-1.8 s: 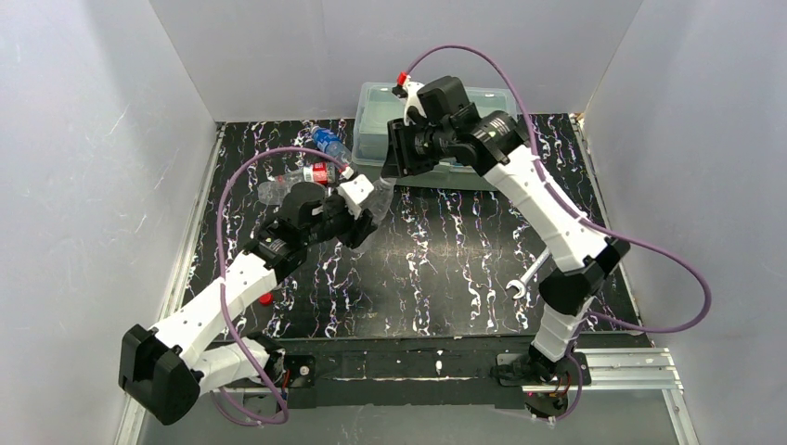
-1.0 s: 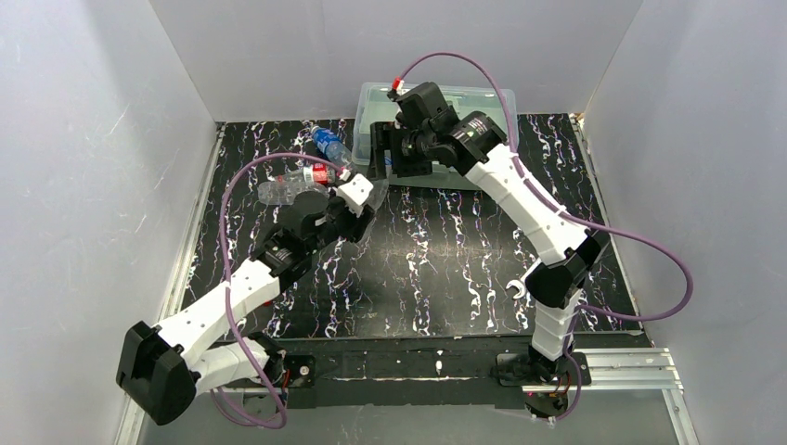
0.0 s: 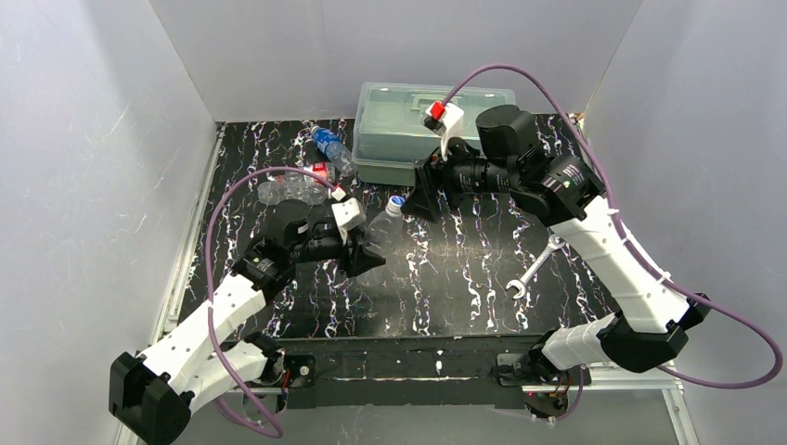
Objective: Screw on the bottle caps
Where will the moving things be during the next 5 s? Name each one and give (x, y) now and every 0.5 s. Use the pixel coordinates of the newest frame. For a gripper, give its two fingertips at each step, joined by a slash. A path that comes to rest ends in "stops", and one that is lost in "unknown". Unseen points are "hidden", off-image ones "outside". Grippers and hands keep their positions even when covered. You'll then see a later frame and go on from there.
clear plastic bottle with blue-and-white cap: (378, 237) (376, 245) (375, 247) (371, 223) (368, 209) (366, 217) (373, 244) (373, 250) (370, 218) (369, 218) (371, 231)
robot's left gripper: (380, 244)/(386, 260) (381, 254)/(385, 270) (379, 255)/(383, 271) (363, 226)/(373, 240) (353, 213)/(366, 226) (359, 224)/(370, 238) (376, 257)/(379, 273) (377, 262)/(378, 278) (369, 241)/(375, 257) (358, 216)/(371, 229) (358, 219)/(370, 232)
robot's right gripper: (401, 207)/(421, 185) (394, 218)/(405, 200) (391, 215)/(395, 207) (381, 190)/(390, 185) (377, 177)/(388, 176) (385, 182)/(419, 171) (388, 217)/(403, 191) (382, 225)/(388, 210) (375, 207)/(382, 199) (373, 180)/(385, 178) (373, 179)/(406, 168)

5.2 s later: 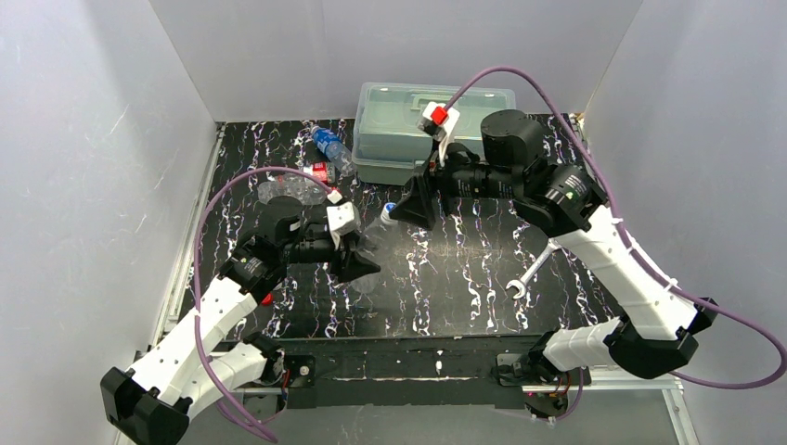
clear plastic bottle with blue-and-white cap: (373, 241) (374, 256) (375, 258) (374, 253) (371, 232) (367, 208) (368, 215) (377, 244) (380, 252) (379, 251) (377, 234)
robot's left gripper: (376, 250)/(381, 267) (380, 264)/(381, 282) (380, 265)/(381, 282) (379, 263)/(380, 281) (364, 228)/(374, 244) (355, 209)/(368, 222) (368, 231)/(378, 245) (383, 261)/(384, 277) (384, 264)/(385, 279) (385, 262)/(386, 278) (370, 229)/(379, 242)
robot's right gripper: (389, 211)/(405, 184) (385, 223)/(391, 203) (384, 224)/(388, 211) (386, 226)/(389, 216) (376, 194)/(385, 188) (374, 172)/(385, 170) (410, 164)/(439, 152) (404, 211)/(411, 195) (399, 215)/(403, 199) (393, 217)/(395, 208) (379, 188)/(387, 183)

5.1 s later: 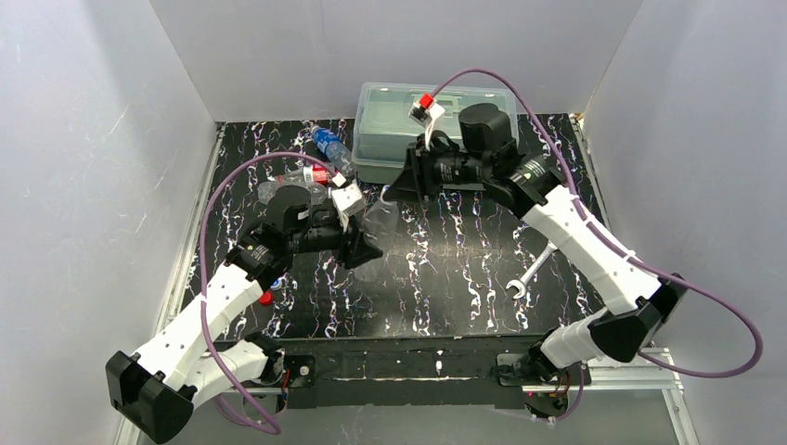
clear plastic bottle with blue-and-white cap: (376, 230) (366, 213) (370, 229) (374, 239) (376, 242) (377, 243) (374, 232) (370, 220) (367, 220) (372, 233) (376, 249)
robot's left gripper: (374, 237)/(382, 251) (355, 216)/(368, 228) (362, 229)/(372, 242) (380, 249)/(382, 265) (383, 251)/(383, 266) (383, 251)/(383, 266) (381, 246)/(384, 261) (361, 220)/(373, 232) (351, 214)/(365, 225) (376, 248)/(380, 263) (382, 261)/(382, 276)
robot's right gripper: (383, 195)/(389, 190) (372, 175)/(384, 173) (401, 182)/(428, 164) (402, 205)/(405, 186) (388, 209)/(387, 191) (385, 204)/(385, 190) (382, 198)/(383, 191) (365, 173)/(376, 170) (357, 169)/(390, 164) (399, 186)/(418, 165) (388, 214)/(390, 197)

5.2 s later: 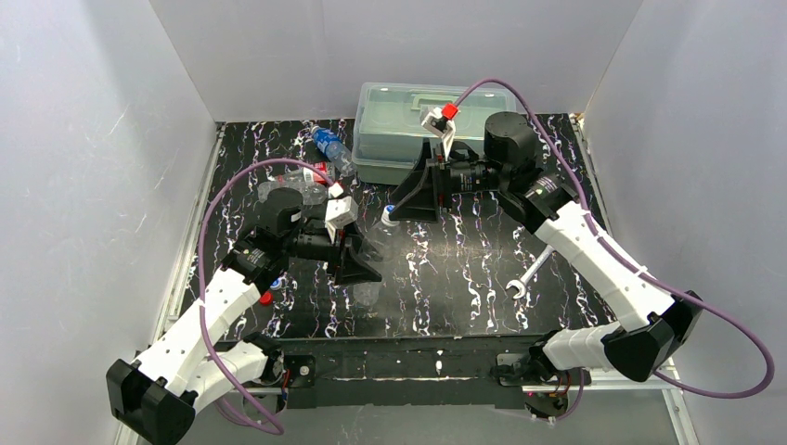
clear plastic bottle with blue-and-white cap: (375, 252) (372, 238) (370, 225) (369, 225) (375, 237) (379, 243) (376, 232) (369, 220) (370, 228) (380, 243) (388, 252)
robot's left gripper: (382, 261)/(382, 276) (384, 257)/(384, 273) (372, 234)/(380, 248) (349, 217)/(364, 229) (358, 228)/(369, 241) (382, 252)/(384, 266) (385, 252)/(386, 266) (370, 230)/(379, 243) (360, 222)/(372, 234) (369, 240)/(378, 255) (392, 257)/(394, 272)
robot's right gripper: (388, 214)/(389, 197) (388, 211)/(388, 203) (377, 190)/(384, 184) (364, 173)/(376, 171) (394, 164)/(421, 156) (394, 205)/(399, 188) (385, 198)/(386, 193) (371, 181)/(379, 178) (362, 189)/(390, 180) (384, 190)/(407, 173) (385, 221)/(390, 199)

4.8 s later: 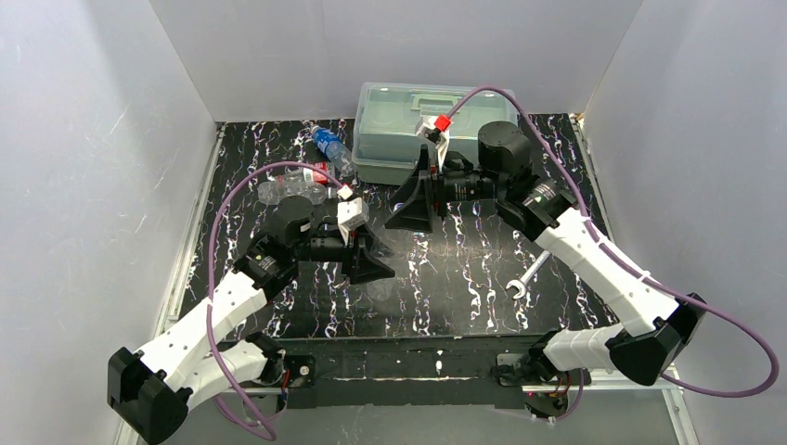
clear plastic bottle with blue-and-white cap: (387, 252) (389, 252) (389, 252) (388, 250) (387, 245) (386, 231) (383, 213) (380, 208) (380, 211) (381, 215) (383, 216)
robot's left gripper: (393, 256)/(395, 272) (395, 257)/(396, 273) (394, 258)/(396, 273) (391, 256)/(393, 272) (390, 254)/(393, 269) (382, 232)/(390, 245) (373, 219)/(384, 231) (368, 220)/(380, 233) (374, 218)/(384, 231) (376, 222)/(386, 236) (378, 226)/(387, 240)
robot's right gripper: (384, 221)/(389, 200) (380, 214)/(381, 199) (380, 210)/(381, 199) (380, 208)/(381, 200) (380, 206)/(383, 198) (384, 184)/(391, 178) (385, 172)/(397, 170) (394, 172)/(430, 165) (385, 194)/(409, 187) (383, 194)/(403, 189) (386, 190)/(401, 187)

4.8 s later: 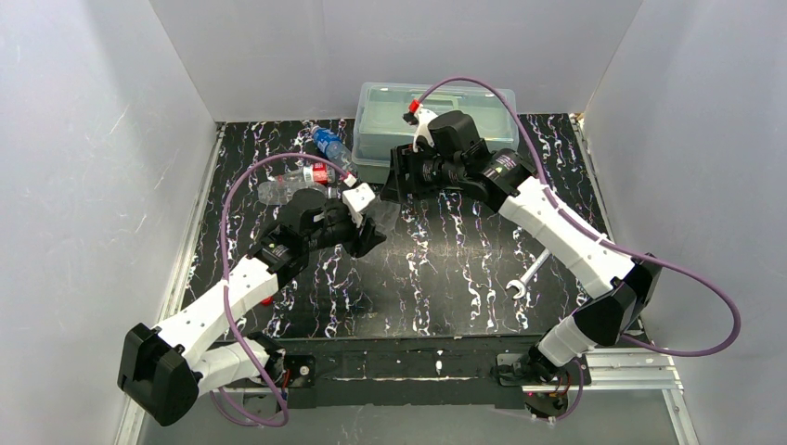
clear plastic bottle with blue-and-white cap: (381, 216) (385, 216) (405, 212) (440, 202) (448, 191) (450, 197) stops
robot's left gripper: (376, 223)/(386, 237) (378, 226)/(387, 240) (363, 209)/(390, 234) (330, 203)/(365, 217) (324, 209)/(360, 222) (328, 212)/(363, 223) (331, 213)/(365, 225) (333, 214)/(367, 226) (333, 214)/(367, 226) (313, 210)/(351, 213) (253, 260)/(290, 239)
robot's right gripper: (382, 194)/(403, 189) (387, 190)/(399, 187) (409, 179)/(422, 177) (441, 174)/(454, 171) (448, 163)/(461, 160) (448, 174)/(460, 171) (443, 177)/(464, 172) (441, 178)/(467, 171) (441, 178)/(471, 171) (443, 177)/(477, 170) (448, 175)/(484, 169)

